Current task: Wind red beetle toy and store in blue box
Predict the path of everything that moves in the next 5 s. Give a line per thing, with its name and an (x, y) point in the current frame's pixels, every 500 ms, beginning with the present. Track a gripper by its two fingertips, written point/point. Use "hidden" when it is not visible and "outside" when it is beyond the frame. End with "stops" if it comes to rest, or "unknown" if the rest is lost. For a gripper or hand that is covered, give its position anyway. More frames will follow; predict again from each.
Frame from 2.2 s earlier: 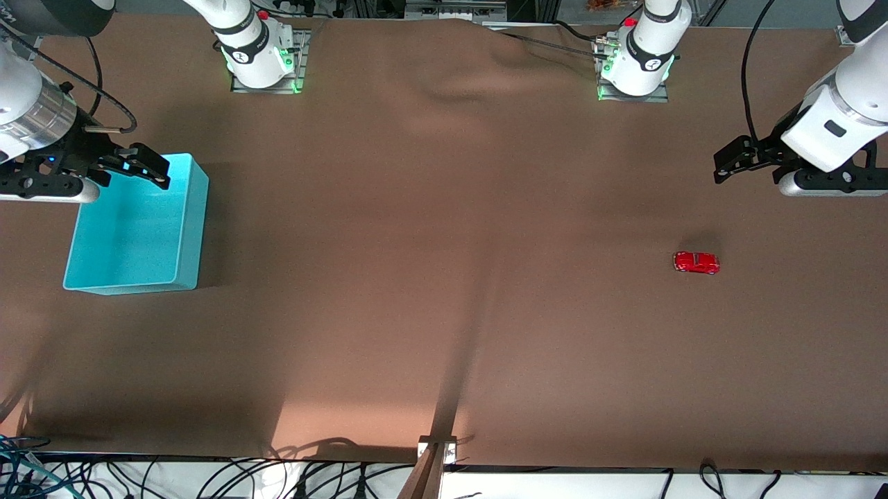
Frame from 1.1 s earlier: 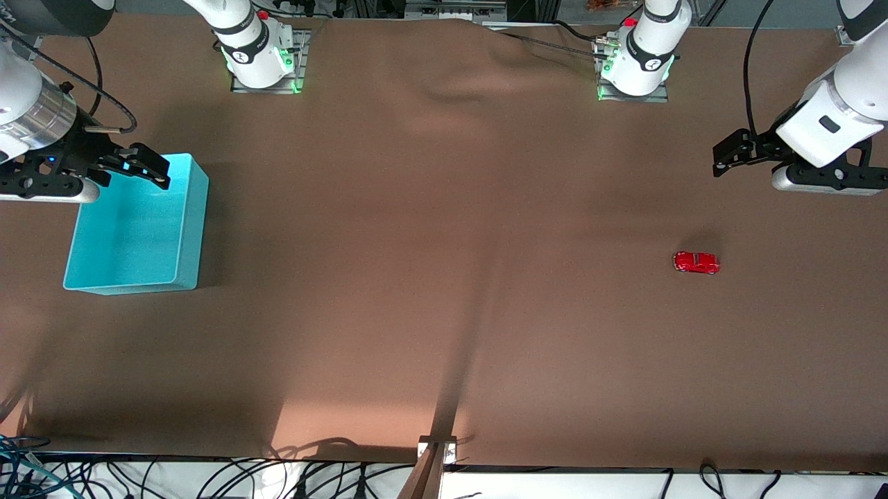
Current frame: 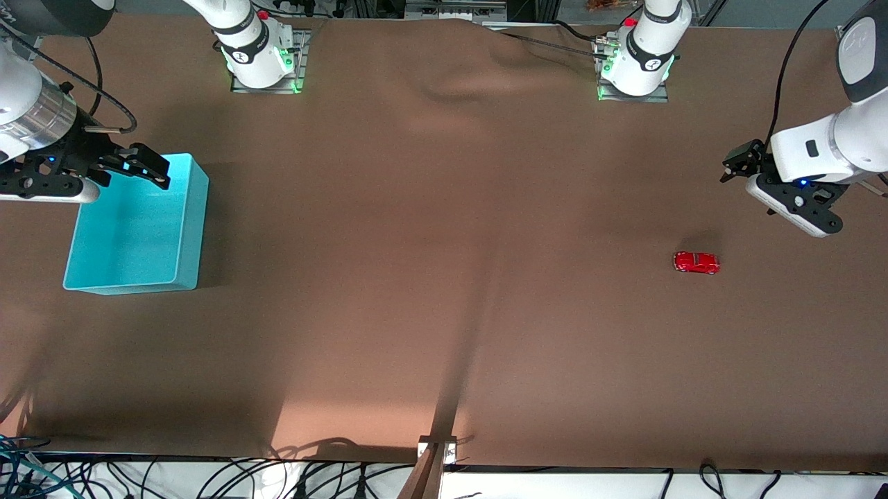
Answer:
red toy beetle car: (697, 262) (697, 262) (697, 262) (697, 262) (697, 262) (698, 263) (711, 263) (735, 263) (750, 263) (749, 263) (690, 263)
robot's left gripper: (728, 181)/(766, 214) (712, 210)/(732, 248) (702, 228)/(710, 264) (706, 241)/(707, 276) (702, 248)/(702, 275) (702, 254)/(702, 270) (724, 254)/(726, 270) (746, 254)/(747, 270) (759, 255)/(760, 270) (757, 243)/(760, 273) (763, 245)/(768, 279)

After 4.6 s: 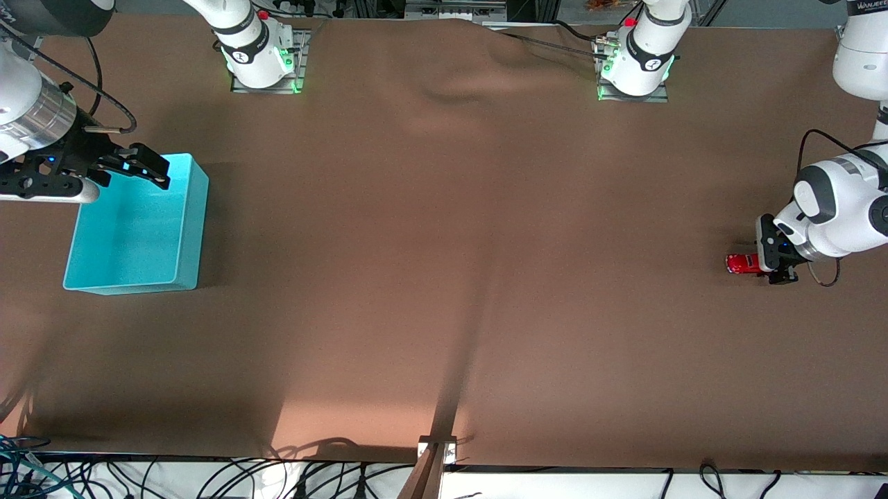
red toy beetle car: (748, 263) (676, 263) (518, 263) (371, 264) (279, 267) (238, 269) stops
robot's left gripper: (758, 241)/(761, 274) (765, 248)/(770, 282) (756, 268)/(759, 302) (767, 284)/(777, 320) (771, 266)/(798, 304) (758, 233)/(800, 266) (736, 196)/(787, 211) (732, 158)/(786, 163) (727, 159)/(781, 160) stops
robot's right gripper: (110, 181)/(164, 184) (110, 181)/(164, 184) (110, 181)/(164, 184) (110, 181)/(164, 184) (106, 181)/(159, 184) (123, 200)/(176, 190) (142, 235)/(174, 201) (175, 264)/(187, 226) (201, 279)/(205, 242) (229, 288)/(228, 255) (231, 281)/(230, 265)

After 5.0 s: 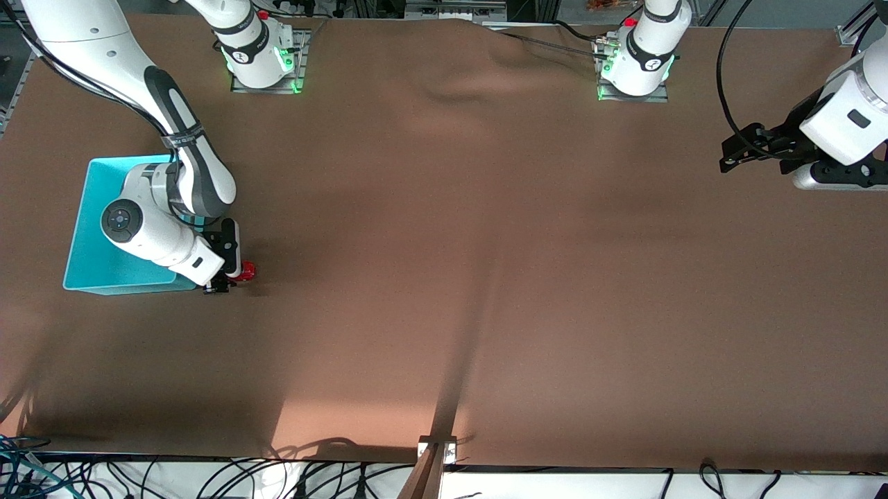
red toy beetle car: (233, 270) (233, 273) (197, 252) (129, 204) (114, 185) (129, 192) (144, 197) (156, 201) stops
robot's right gripper: (231, 281)/(230, 265) (227, 280)/(226, 263) (177, 251)/(176, 231) (110, 201)/(108, 180) (113, 194)/(112, 176) (130, 204)/(129, 188) (148, 204)/(147, 188) (148, 212)/(146, 178) (125, 226)/(125, 186) (103, 220)/(125, 179) (92, 203)/(138, 183)

